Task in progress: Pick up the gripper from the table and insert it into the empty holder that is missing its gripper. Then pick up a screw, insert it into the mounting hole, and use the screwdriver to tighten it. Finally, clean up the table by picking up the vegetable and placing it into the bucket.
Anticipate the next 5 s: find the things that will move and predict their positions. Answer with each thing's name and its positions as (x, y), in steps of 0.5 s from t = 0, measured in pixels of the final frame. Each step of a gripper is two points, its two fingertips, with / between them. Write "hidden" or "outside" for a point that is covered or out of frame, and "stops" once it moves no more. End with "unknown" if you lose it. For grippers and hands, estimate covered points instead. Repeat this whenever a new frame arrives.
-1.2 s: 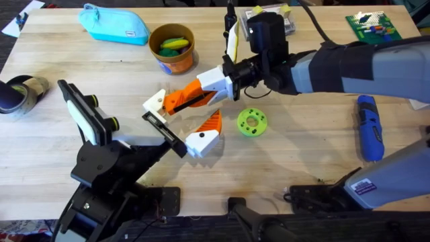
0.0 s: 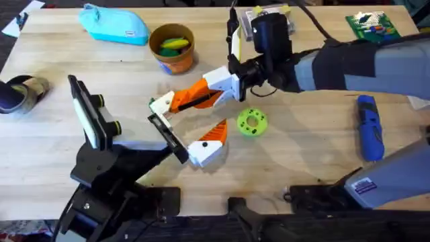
orange gripper finger piece: (186, 100) (189, 101) (202, 83) (218, 63) (220, 69) (196, 113) (186, 109) (185, 107) (183, 105) (176, 104) (174, 102)
robot's right gripper: (192, 101)/(192, 101) (196, 100)/(196, 100) (211, 84)/(211, 84) (223, 65)/(223, 65) (228, 70)/(228, 70) (207, 112)/(207, 112) (197, 108)/(197, 108) (196, 108)/(196, 108) (194, 103)/(194, 103) (181, 100)/(181, 100) (178, 100)/(178, 100)

